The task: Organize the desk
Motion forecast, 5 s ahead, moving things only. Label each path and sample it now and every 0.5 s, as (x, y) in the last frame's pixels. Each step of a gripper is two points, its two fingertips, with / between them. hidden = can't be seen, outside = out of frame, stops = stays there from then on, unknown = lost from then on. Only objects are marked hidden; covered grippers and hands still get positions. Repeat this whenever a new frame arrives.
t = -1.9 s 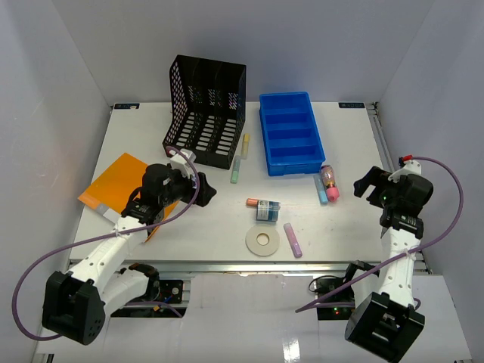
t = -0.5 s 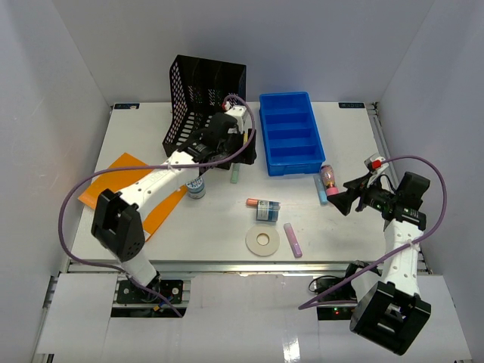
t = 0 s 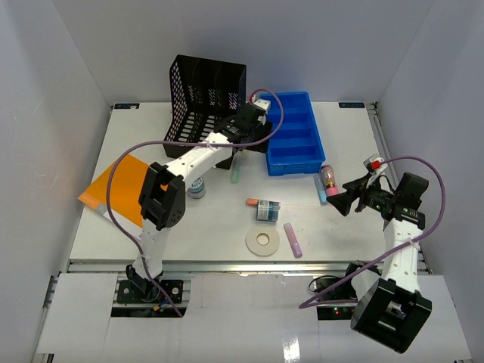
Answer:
yellow highlighter: (245, 146) (245, 146) (245, 146) (245, 146) (245, 146) (245, 147) (244, 148) (248, 135) (282, 135) (305, 138) (301, 143)
robot's left gripper: (246, 142)/(264, 146) (244, 142)/(257, 145) (239, 148)/(250, 150) (241, 149)/(250, 151) (243, 150)/(249, 151) (243, 152)/(249, 153) (242, 154)/(248, 155) (241, 147)/(247, 149) (280, 140)/(285, 143) (293, 144)/(297, 148) (289, 148)/(293, 152)

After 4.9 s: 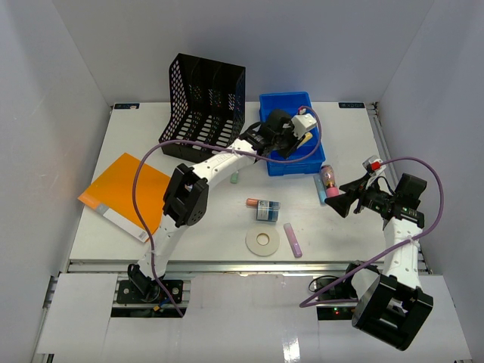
purple highlighter: (293, 240) (293, 240) (293, 240) (293, 240) (293, 240) (293, 240) (293, 240) (293, 240) (294, 239) (300, 237) (302, 214)
robot's left gripper: (291, 146)/(295, 150) (287, 149)/(291, 154) (285, 151)/(291, 158) (278, 142)/(294, 158) (220, 159)/(240, 170) (207, 177)/(228, 187) stops
robot's right gripper: (325, 198)/(339, 187) (325, 199)/(339, 187) (325, 199)/(339, 187) (325, 200)/(339, 187) (297, 206)/(309, 189) (286, 226)/(299, 208) (284, 236)/(299, 219) (284, 238)/(301, 224) (287, 235)/(298, 226) (289, 232)/(295, 227) (291, 221)/(295, 217)

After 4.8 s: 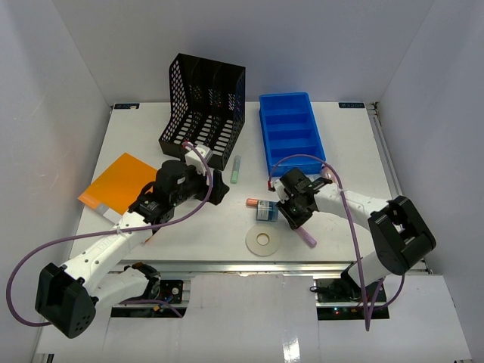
purple highlighter: (303, 234) (301, 190) (299, 146) (292, 151) (286, 160) stops
green highlighter: (235, 169) (235, 169) (235, 169) (235, 169) (235, 169) hidden (238, 169) (240, 170) (264, 155) (291, 141) (296, 145)
robot's left gripper: (208, 177)/(228, 187) (211, 179)/(231, 190) (216, 185)/(235, 195) (219, 188)/(238, 196) (234, 178)/(251, 183) (232, 171)/(248, 173) (231, 169)/(244, 171) (236, 171)/(242, 172) (259, 151)/(263, 155) (288, 142)/(290, 147) (292, 142)/(294, 148)
robot's right gripper: (292, 227)/(297, 223) (292, 192)/(296, 187) (289, 132)/(291, 126) (287, 145)/(290, 136) (294, 152)/(303, 134) (313, 197)/(320, 182) (317, 197)/(323, 181) (320, 197)/(326, 182) stops

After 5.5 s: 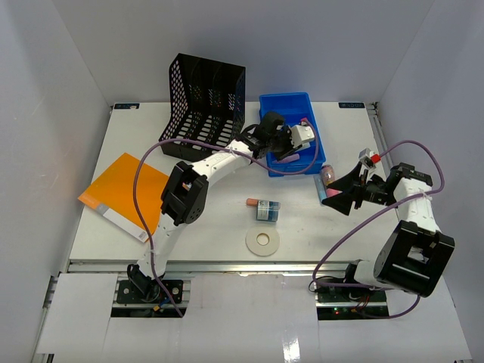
green highlighter: (297, 150) (296, 160) stops
blue highlighter: (321, 189) (321, 189) (321, 189) (321, 189) (321, 189) (321, 189) (321, 189) (320, 189) (316, 188) (302, 162) (296, 139)
robot's left gripper: (291, 147)/(293, 153) (291, 145)/(295, 157) (280, 137)/(291, 154) (220, 174)/(238, 189) (207, 186)/(226, 200) (207, 186)/(226, 200) (207, 186)/(226, 201) (207, 186)/(226, 201) (209, 188)/(228, 202) (224, 198)/(238, 215) (242, 184)/(255, 201)
robot's right gripper: (322, 200)/(328, 185) (323, 199)/(329, 185) (326, 196)/(337, 183) (309, 193)/(325, 183) (309, 194)/(324, 186) (310, 198)/(325, 191) (311, 199)/(326, 192) (316, 199)/(323, 195) (316, 202)/(321, 199) (312, 167)/(315, 161) (305, 147)/(307, 141)

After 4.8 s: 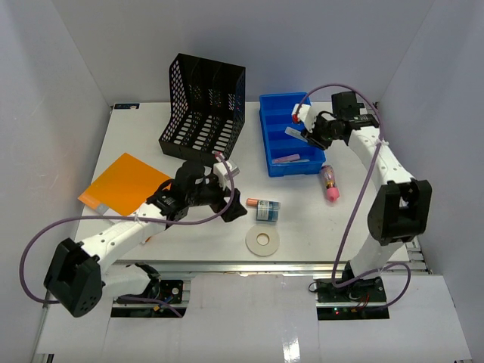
blue highlighter: (298, 135) (294, 144) (295, 154) (296, 160) stops
orange highlighter: (263, 203) (263, 203) (263, 203) (263, 203) (263, 203) (265, 203) (267, 203) (267, 203) (267, 203) (266, 197) (266, 188)
robot's left gripper: (233, 194)/(246, 211) (246, 184)/(258, 200) (252, 181)/(263, 198) (266, 176)/(276, 193) (256, 180)/(265, 197) (250, 182)/(258, 202) (255, 184)/(261, 202) (256, 184)/(262, 202) (256, 189)/(261, 205) (257, 191)/(260, 198) (255, 189)/(258, 194)
robot's right gripper: (308, 145)/(311, 139) (304, 151)/(305, 145) (303, 157)/(306, 144) (309, 187)/(312, 171) (307, 209)/(310, 193) (307, 209)/(309, 194) (307, 209)/(310, 194) stops

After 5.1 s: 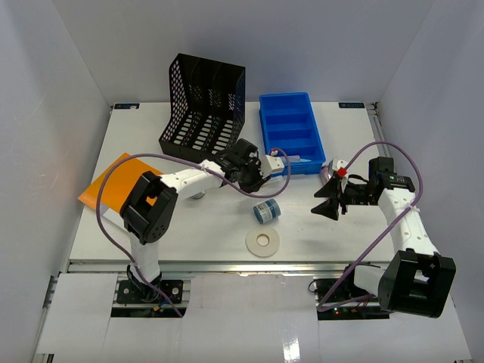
orange highlighter: (267, 182) (291, 149) (298, 147) (300, 153) stops
clear tube with pink cap: (330, 183) (330, 183) (330, 183) (330, 183) (330, 183) (330, 183) (330, 183) (330, 178) (331, 178) (345, 171) (326, 145)
robot's left gripper: (256, 184)/(258, 190) (277, 148)/(279, 154) (285, 151)/(287, 156) (283, 147)/(289, 160) (252, 147)/(268, 166) (210, 206)/(230, 215) (203, 203)/(223, 208) (203, 204)/(224, 209) (204, 207)/(225, 211) (208, 208)/(229, 212) (217, 212)/(237, 216)
robot's right gripper: (311, 210)/(314, 195) (314, 209)/(318, 194) (320, 209)/(324, 195) (320, 210)/(324, 196) (320, 203)/(330, 186) (322, 179)/(342, 174) (322, 178)/(337, 175) (324, 173)/(334, 171) (319, 179)/(336, 177) (334, 181)/(345, 181) (326, 137)/(336, 129)

